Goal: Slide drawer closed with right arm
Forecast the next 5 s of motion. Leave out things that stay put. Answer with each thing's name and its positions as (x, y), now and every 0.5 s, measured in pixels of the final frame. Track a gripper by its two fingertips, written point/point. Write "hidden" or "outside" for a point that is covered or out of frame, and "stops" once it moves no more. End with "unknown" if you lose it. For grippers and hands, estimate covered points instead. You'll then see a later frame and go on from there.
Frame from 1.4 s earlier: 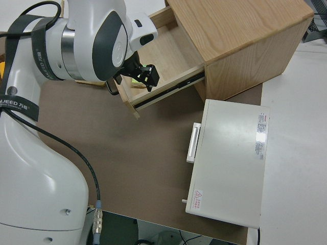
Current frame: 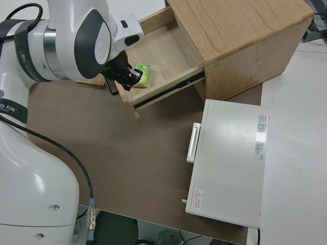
wooden drawer with black handle: (151, 60) (151, 60) (151, 60) (151, 60) (151, 60) (151, 60) (151, 60) (151, 60) (158, 56) (172, 50) (186, 44)
green tissue pack: (141, 76) (141, 76) (141, 76) (141, 76) (141, 76) (141, 76) (141, 76) (141, 75) (149, 71) (164, 64) (179, 57)
black robot gripper: (128, 91)/(102, 77) (101, 98)/(77, 82) (87, 103)/(65, 85) (80, 106)/(60, 88) (72, 109)/(56, 91) (83, 106)/(68, 88) (95, 102)/(84, 84) (101, 97)/(91, 79) (112, 93)/(103, 74) (130, 88)/(120, 70) (148, 84)/(138, 66)

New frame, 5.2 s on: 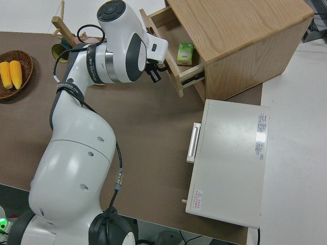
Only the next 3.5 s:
wooden drawer with black handle: (191, 42) (206, 35) (212, 33) stops
black robot gripper: (155, 82)/(145, 64) (178, 80)/(167, 61) (185, 79)/(174, 60) (172, 79)/(159, 64) (152, 80)/(137, 69) (146, 83)/(126, 75) (146, 87)/(119, 82) (146, 89)/(115, 87)

